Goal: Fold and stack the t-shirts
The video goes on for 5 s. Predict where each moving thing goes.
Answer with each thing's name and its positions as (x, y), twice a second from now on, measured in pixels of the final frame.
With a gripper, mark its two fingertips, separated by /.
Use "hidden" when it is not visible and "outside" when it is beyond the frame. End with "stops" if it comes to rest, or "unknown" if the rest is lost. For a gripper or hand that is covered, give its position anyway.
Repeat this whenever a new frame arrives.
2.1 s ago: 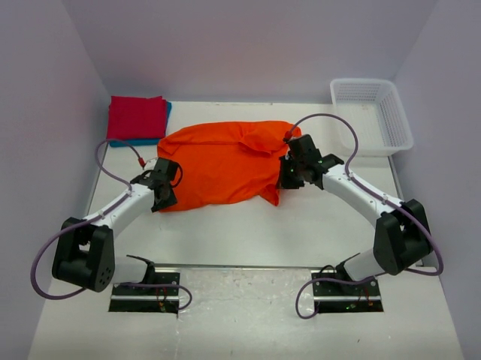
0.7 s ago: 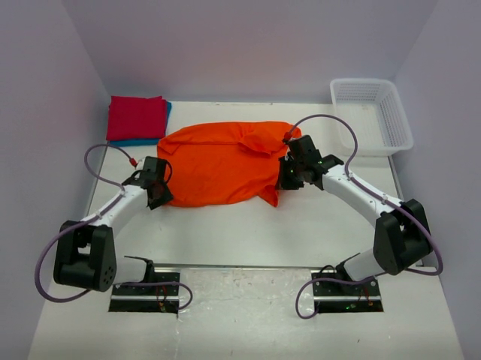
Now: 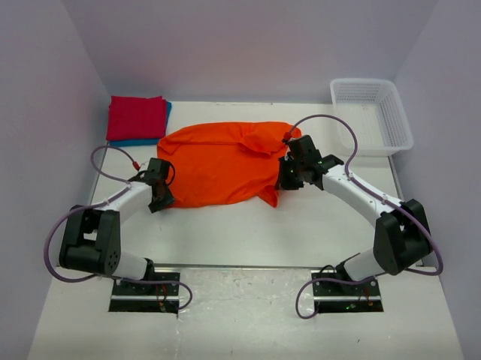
orange t-shirt: (224, 163) (223, 164) (223, 160) (227, 157) (247, 160) (255, 173) (264, 176) (267, 139) (297, 148) (260, 194) (248, 199)
robot's left gripper: (160, 209)/(168, 204) (162, 199)/(162, 199) (163, 200)/(163, 200) (151, 168)/(151, 168) (124, 128)/(124, 128) (103, 108)/(103, 108) (118, 85)/(118, 85) (163, 67)/(163, 67) (90, 76)/(90, 76) (143, 79)/(143, 79) (172, 102)/(172, 102)
robot's right gripper: (275, 188)/(275, 188) (275, 189)/(275, 189) (279, 184)/(279, 184) (300, 135)/(300, 135) (361, 81)/(361, 81) (412, 103)/(412, 103) (417, 87)/(417, 87) (350, 37)/(350, 37) (475, 106)/(475, 106) (379, 88)/(379, 88) (324, 81)/(324, 81)

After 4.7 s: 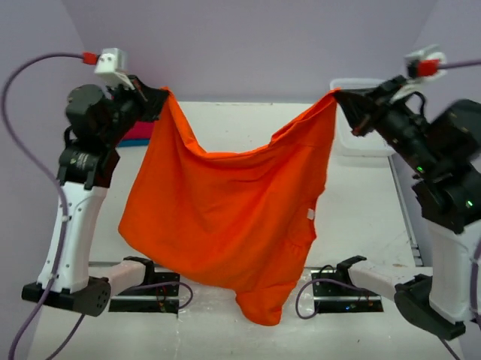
orange t-shirt: (238, 210) (253, 195) (268, 180) (255, 201) (249, 194) (256, 156) (272, 153) (270, 193) (264, 198) (259, 202) (258, 191)
robot's left gripper: (166, 91)/(166, 91) (163, 96)/(163, 96) (135, 89)/(135, 89) (180, 99)/(180, 99) (192, 142)/(192, 142) (191, 128)/(191, 128) (151, 104)/(151, 104) (165, 103)/(165, 103) (199, 151)/(199, 151) (192, 151)/(192, 151) (175, 145)/(175, 145)
robot's right gripper: (337, 88)/(337, 88) (337, 82)/(337, 82) (394, 107)/(394, 107) (320, 84)/(320, 84) (296, 105)/(296, 105) (301, 97)/(301, 97) (400, 103)/(400, 103) (356, 96)/(356, 96) (295, 106)/(295, 106) (295, 110)/(295, 110) (310, 109)/(310, 109)

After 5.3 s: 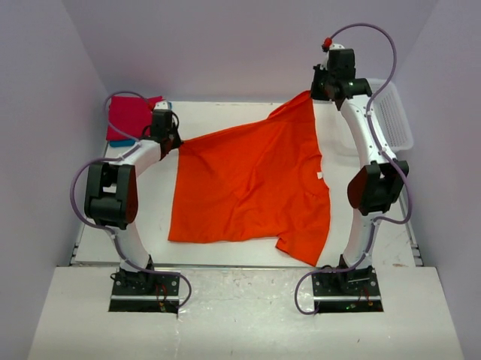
orange t-shirt: (257, 183) (255, 189) (255, 194) (255, 196) (255, 197) (256, 200) stops
robot's left gripper: (176, 141)/(176, 141) (176, 143)/(176, 143) (175, 152)/(175, 152) (179, 164)/(179, 164) (178, 171)/(178, 171) (178, 178)/(178, 178) (175, 182)/(182, 180) (168, 162)/(181, 157) (177, 157)/(189, 153) (179, 160)/(191, 156) (180, 160)/(191, 156)
robot's right gripper: (311, 92)/(311, 92) (308, 121)/(308, 121) (311, 137)/(311, 137) (309, 159)/(309, 159) (313, 165)/(313, 165) (316, 172)/(316, 172) (313, 183)/(319, 184) (291, 160)/(312, 164) (295, 148)/(315, 153) (300, 150)/(315, 153) (303, 154)/(315, 157)

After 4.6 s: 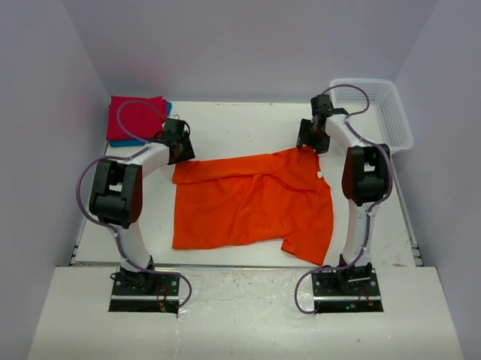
orange t-shirt: (256, 202) (256, 202) (256, 202) (257, 201) (258, 201) (258, 202) (258, 202) (258, 202) (257, 201) (251, 200) (242, 198)
robot's left gripper: (179, 160)/(191, 156) (180, 160)/(191, 156) (179, 160)/(190, 156) (180, 161)/(190, 158) (180, 160)/(189, 157) (175, 157)/(189, 152) (177, 159)/(189, 155) (187, 166)/(187, 166) (187, 172)/(187, 172) (182, 169)/(182, 169) (174, 169)/(174, 169)
robot's right gripper: (300, 150)/(315, 153) (303, 155)/(313, 157) (309, 157)/(309, 157) (315, 160)/(315, 160) (323, 158)/(323, 158) (318, 161)/(327, 164) (300, 154)/(318, 158) (299, 168)/(299, 168) (293, 177)/(293, 177) (292, 174)/(292, 174) (294, 182)/(294, 182)

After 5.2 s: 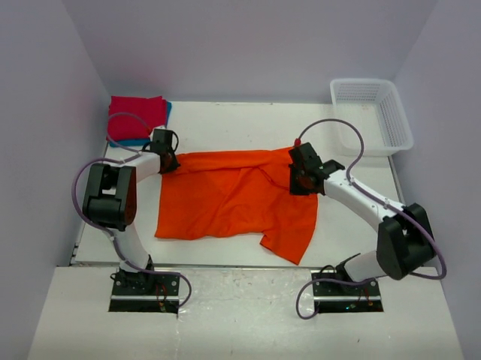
robot's left gripper: (172, 168)/(172, 168) (169, 162)/(179, 159) (207, 163)/(218, 162) (226, 183)/(237, 184) (222, 182)/(234, 182) (220, 184)/(231, 185) (206, 195)/(214, 194) (184, 216)/(192, 213) (164, 228)/(177, 217) (157, 238)/(166, 229) (154, 244)/(163, 236)
robot's right gripper: (292, 192)/(293, 192) (289, 206)/(294, 206) (288, 238)/(305, 239) (294, 259)/(309, 263) (292, 259)/(301, 261) (290, 259)/(290, 259) (293, 241)/(293, 241) (278, 231)/(278, 231) (272, 231)/(272, 231) stops

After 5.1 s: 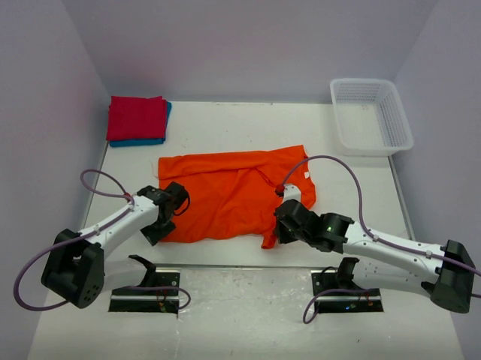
orange t-shirt: (234, 194) (234, 194) (234, 194) (234, 194) (234, 194) (234, 190) (234, 186) (234, 181) (236, 178) (238, 174) (238, 172)
robot's left gripper: (154, 243)/(163, 236) (158, 238)/(167, 230) (158, 239)/(168, 232) (163, 239)/(165, 237) (164, 237)/(164, 237) (163, 229)/(163, 229) (158, 215)/(158, 215) (157, 191)/(157, 191) (163, 177)/(163, 177) (168, 170)/(168, 170) (165, 172)/(165, 172)
robot's right gripper: (274, 232)/(274, 232) (275, 231)/(275, 231) (276, 230)/(276, 230) (278, 229)/(278, 229) (280, 230)/(280, 230) (294, 207)/(294, 207) (300, 185)/(300, 185) (303, 167)/(303, 167) (306, 163)/(306, 163) (302, 154)/(302, 154) (297, 152)/(297, 152)

